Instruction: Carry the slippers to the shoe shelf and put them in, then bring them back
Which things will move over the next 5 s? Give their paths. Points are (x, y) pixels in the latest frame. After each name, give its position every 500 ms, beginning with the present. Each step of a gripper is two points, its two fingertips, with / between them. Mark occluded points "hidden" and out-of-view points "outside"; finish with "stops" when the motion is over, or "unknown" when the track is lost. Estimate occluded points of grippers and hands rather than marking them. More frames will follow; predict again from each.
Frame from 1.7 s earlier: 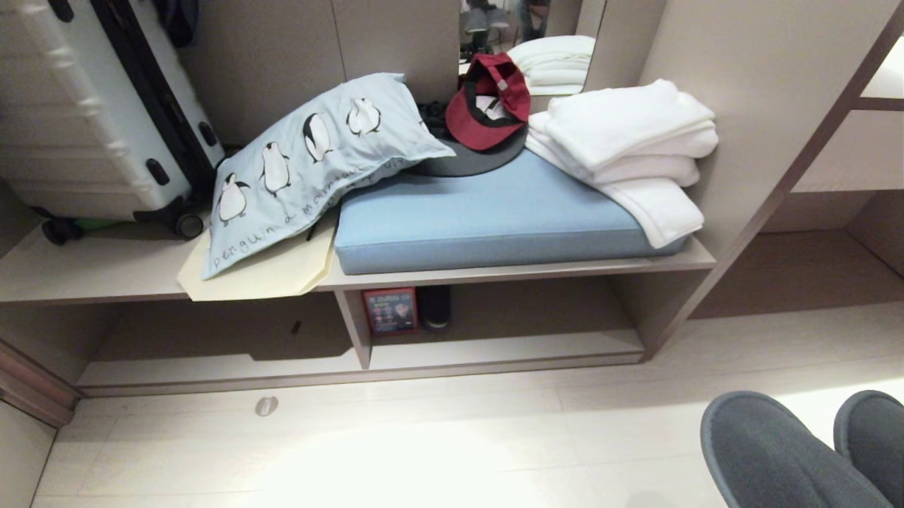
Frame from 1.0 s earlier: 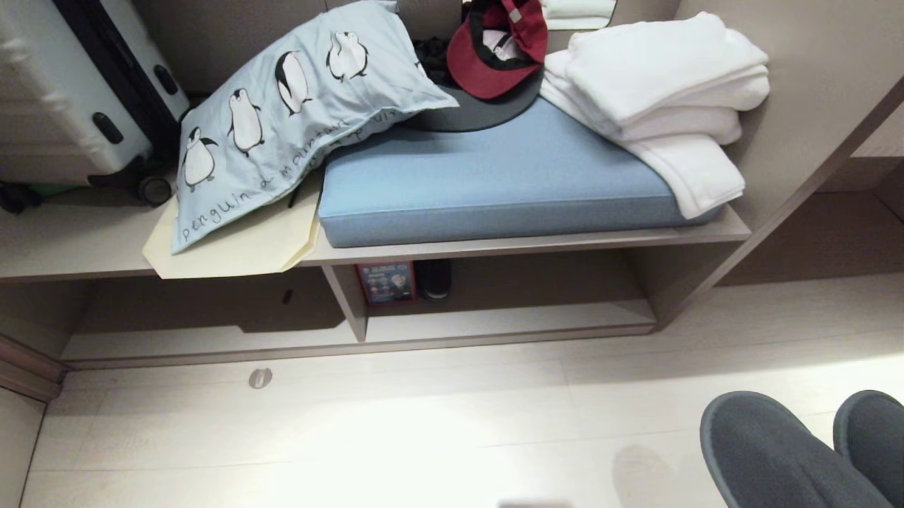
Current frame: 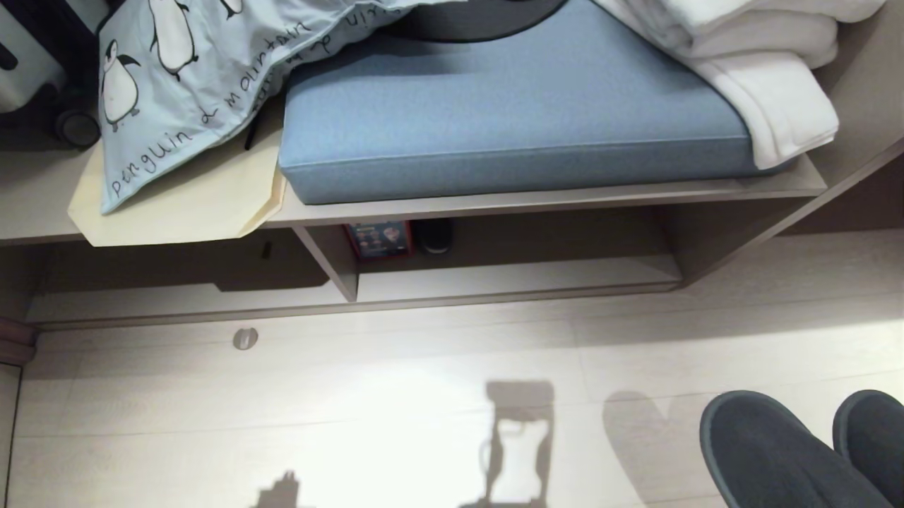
dark slipper with white tag: (794, 477) (794, 477) (794, 477) (794, 477) (794, 477) (794, 477) (794, 477) (794, 477) (794, 477) (819, 452) (827, 379)
dark slipper: (881, 454) (881, 454) (881, 454) (881, 454) (881, 454) (881, 454) (881, 454) (881, 454) (881, 454) (896, 411) (897, 329)

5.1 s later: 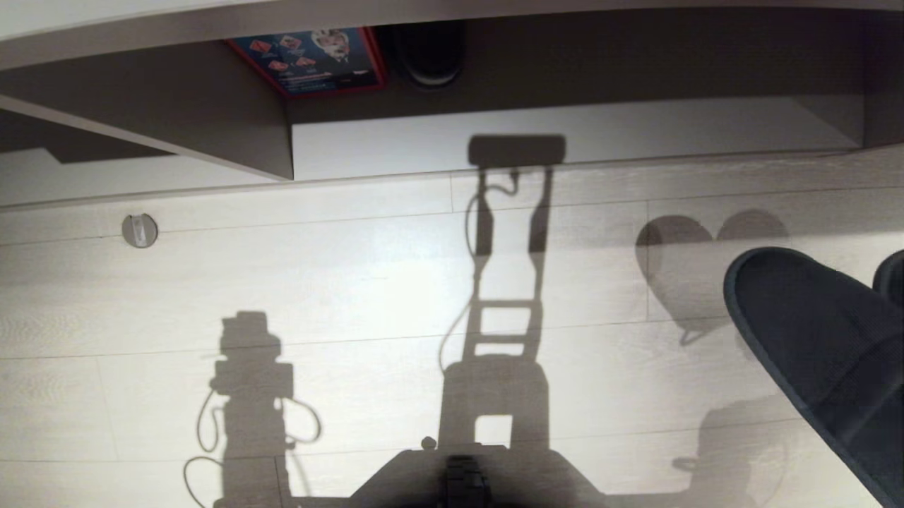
dark slipper with white tag: (828, 368) (802, 322) (783, 299) (751, 277) (730, 233) (702, 209) (684, 179) (674, 149) (665, 125) (656, 108) (652, 100)
dark slipper: (897, 317) (888, 285) (880, 266) (860, 257) (840, 219) (811, 200) (787, 171) (771, 144) (755, 125) (742, 113) (735, 106)
robot's right gripper: outside (876, 307)/(878, 307) (854, 282)/(857, 282) (809, 270)/(812, 270) (785, 217)/(787, 217) (757, 198)/(760, 198) (742, 170)/(744, 169) (735, 140)/(737, 140) (725, 111)/(728, 111) (711, 100)/(714, 100) (704, 98)/(706, 98)

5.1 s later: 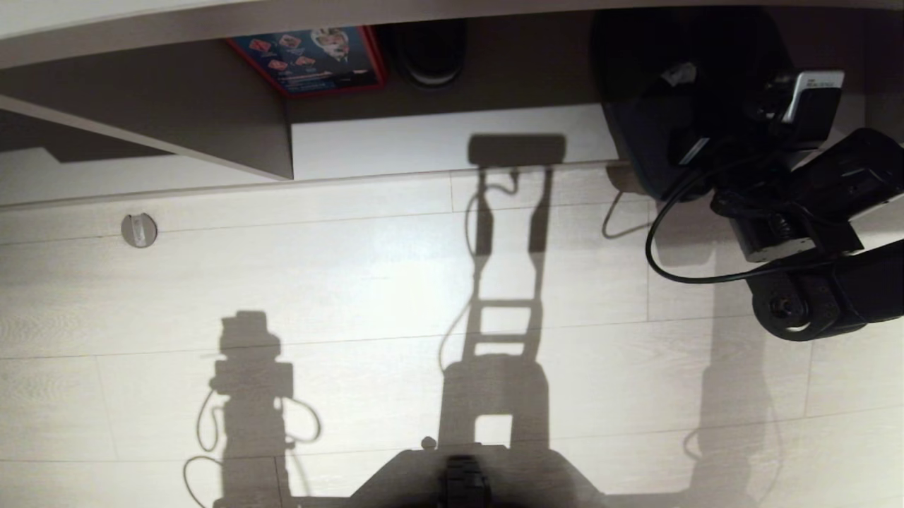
dark slipper: (734, 104) (738, 96) (730, 103) (726, 109) (723, 113) (723, 113) (723, 113) (722, 117) (717, 122) stops
robot's right gripper: (705, 95)/(707, 95) (713, 82)/(715, 82) (703, 95)/(705, 95) (694, 104)/(697, 104) (681, 105)/(709, 102) (665, 108)/(727, 103) (669, 106)/(747, 99) (667, 112)/(752, 103) (675, 118)/(767, 108) (714, 139)/(814, 127) (745, 187)/(851, 170)

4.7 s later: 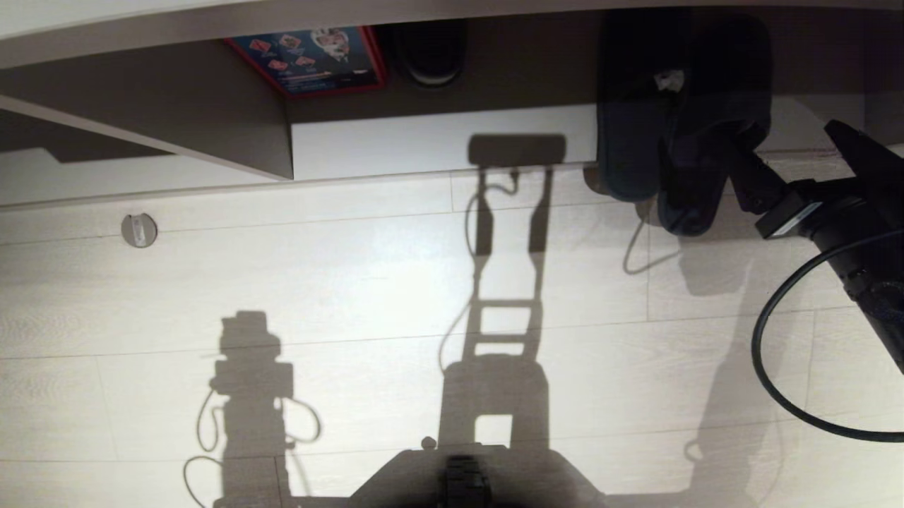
robot's right gripper: (728, 147)/(832, 134) (783, 224)/(864, 209) (875, 289)/(878, 288) outside outside outside outside outside outside (896, 414)/(899, 413) (854, 347)/(857, 346)

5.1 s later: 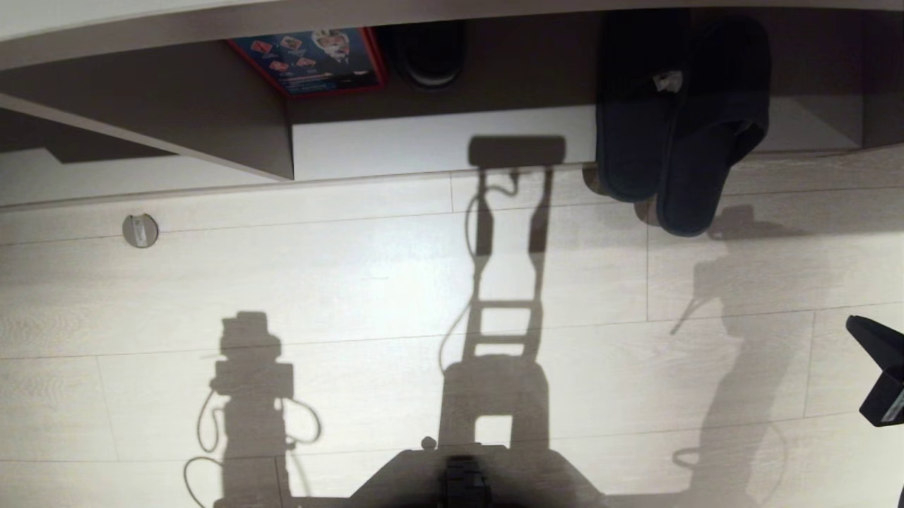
robot's right gripper: (852, 330)/(855, 329) (822, 305)/(878, 303) (765, 292)/(844, 287) (738, 258)/(824, 262) (714, 236)/(801, 247) (699, 212)/(783, 223) (683, 198)/(766, 208) (675, 178)/(758, 185) (668, 160)/(752, 167) (661, 151)/(744, 156) (658, 129)/(742, 134)

